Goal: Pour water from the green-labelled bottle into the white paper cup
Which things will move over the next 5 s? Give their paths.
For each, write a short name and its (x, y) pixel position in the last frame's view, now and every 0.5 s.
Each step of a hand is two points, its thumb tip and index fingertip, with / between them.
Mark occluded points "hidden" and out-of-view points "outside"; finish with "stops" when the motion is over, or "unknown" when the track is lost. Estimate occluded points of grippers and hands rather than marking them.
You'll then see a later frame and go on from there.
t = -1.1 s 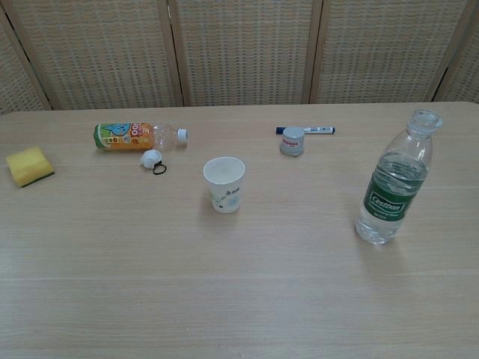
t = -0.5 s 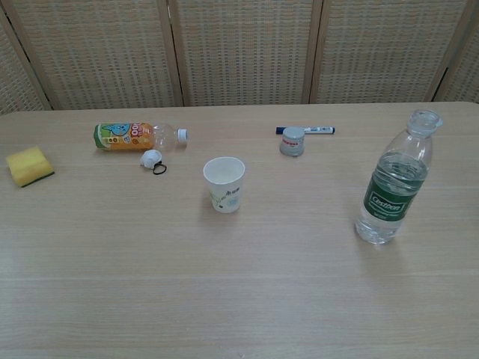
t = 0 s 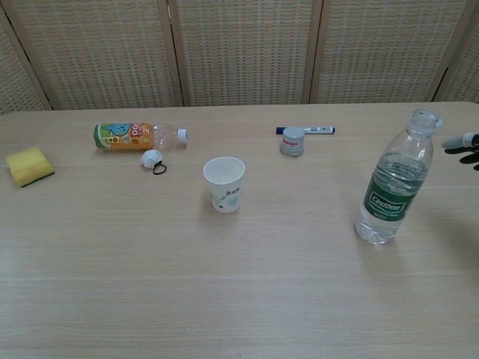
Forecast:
green-labelled water bottle: (396, 182) (395, 182) (391, 182) (383, 178) (371, 160) (354, 130) (334, 124) (313, 127) (305, 132) (299, 134) (302, 129)
right robot hand: (478, 212)/(442, 145) (414, 222)/(396, 154) (379, 216)/(363, 156) (358, 203)/(351, 156) (345, 174)/(342, 159) (330, 151)/(327, 133) (317, 147)/(314, 121) (303, 150)/(299, 117) (300, 154)/(291, 121) (297, 156)/(287, 121) (305, 149)/(290, 114)

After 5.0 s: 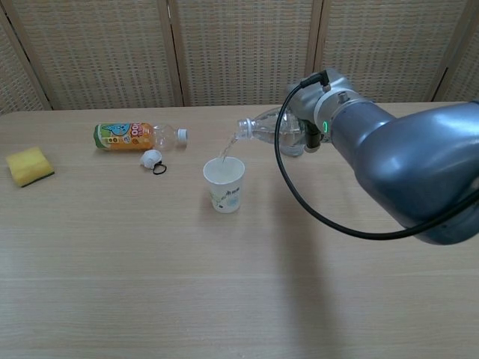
green-labelled water bottle: (302, 129) (303, 129) (301, 125) (305, 113) (324, 113) (328, 131) (323, 147) (324, 153) (333, 153) stops
right robot hand: (305, 149)/(290, 114) (307, 148)/(292, 114) (294, 145)/(290, 112) (282, 131)/(288, 106) (297, 125)/(301, 113) (301, 141)/(307, 127) (296, 157)/(305, 137) (293, 165)/(307, 135) (322, 165)/(328, 112) (377, 174)/(367, 110) outside

